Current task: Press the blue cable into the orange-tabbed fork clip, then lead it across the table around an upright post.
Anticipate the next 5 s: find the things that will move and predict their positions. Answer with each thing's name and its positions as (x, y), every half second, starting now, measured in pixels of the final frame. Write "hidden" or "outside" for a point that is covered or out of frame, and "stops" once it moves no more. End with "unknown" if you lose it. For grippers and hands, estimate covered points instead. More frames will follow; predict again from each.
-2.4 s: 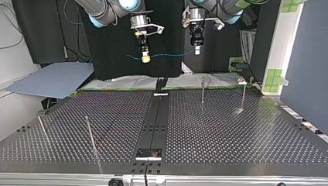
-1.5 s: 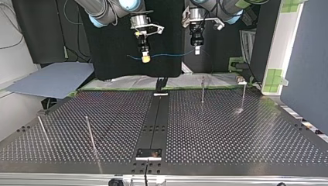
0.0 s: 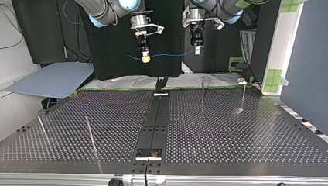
blue cable: (177, 55) (177, 55) (177, 55) (177, 55) (177, 55) (177, 55) (179, 53) (180, 51) (181, 48) (180, 54) (179, 61)
robot's left gripper: (197, 54) (197, 54) (197, 54) (197, 54) (197, 54) (197, 54) (197, 54) (198, 52) (200, 46) (201, 47) (201, 58)
robot's right gripper: (147, 59) (147, 59) (147, 59) (147, 59) (147, 59) (147, 59) (149, 54) (149, 53) (149, 53) (146, 58) (144, 68)

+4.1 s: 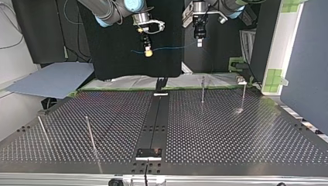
blue cable: (181, 48) (180, 55) (179, 62) (180, 67) (182, 68) (184, 72) (184, 73) (184, 76) (183, 79) (181, 82) (179, 83)
robot's left gripper: (200, 46) (201, 49) (203, 59) (204, 64) (210, 64) (214, 72) (212, 75) (215, 78) (214, 84) (216, 87) (214, 87)
robot's right gripper: (149, 53) (144, 61) (144, 68) (149, 68) (150, 71) (150, 74) (150, 76) (150, 78) (147, 80) (142, 82) (140, 82)

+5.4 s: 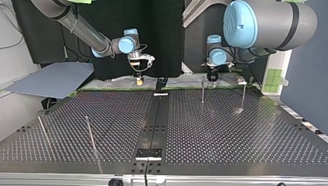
robot's left gripper: (213, 84) (213, 80) (211, 77) (209, 76) (207, 77) (207, 77) (206, 76) (205, 78) (201, 78) (196, 78) (195, 81)

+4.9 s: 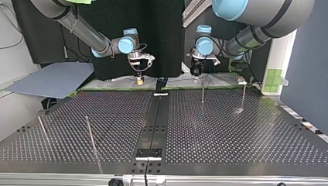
blue cable: (177, 81) (177, 81) (177, 81) (177, 81) (177, 82) (175, 86) (170, 89) (167, 94) (165, 98) (162, 103) (159, 109)
robot's left gripper: (195, 80) (194, 84) (194, 84) (195, 84) (195, 86) (191, 88) (186, 88) (181, 94) (177, 97) (176, 105) (172, 110)
robot's right gripper: (141, 81) (141, 81) (141, 81) (141, 81) (141, 81) (138, 85) (135, 92) (133, 95) (131, 100) (128, 105) (126, 110)

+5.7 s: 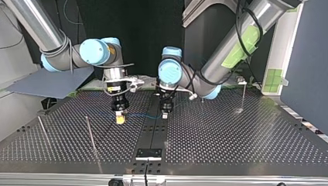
blue cable: (155, 118) (148, 124) (142, 131) (136, 134) (129, 139) (127, 139) (129, 136) (139, 131) (150, 125) (159, 121) (167, 109)
robot's left gripper: (165, 118) (160, 124) (156, 130) (153, 137) (148, 145) (148, 145) (149, 142) (157, 134) (170, 136) (181, 129) (193, 115)
robot's right gripper: (122, 119) (117, 123) (107, 128) (97, 131) (87, 136) (85, 136) (85, 135) (101, 126) (116, 112) (122, 106) (129, 100)

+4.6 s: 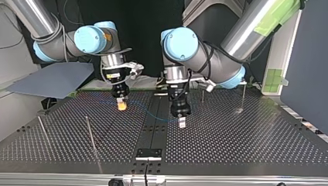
blue cable: (161, 120) (169, 106) (173, 97) (177, 88) (181, 76) (184, 67) (183, 63) (181, 68) (181, 72) stops
robot's left gripper: (183, 127) (195, 112) (200, 100) (200, 85) (210, 70) (211, 54) (205, 48) (200, 58) (206, 65) (214, 72) (215, 76)
robot's right gripper: (124, 104) (130, 99) (134, 95) (140, 92) (148, 85) (150, 82) (150, 80) (148, 79) (145, 80) (145, 78) (144, 77)

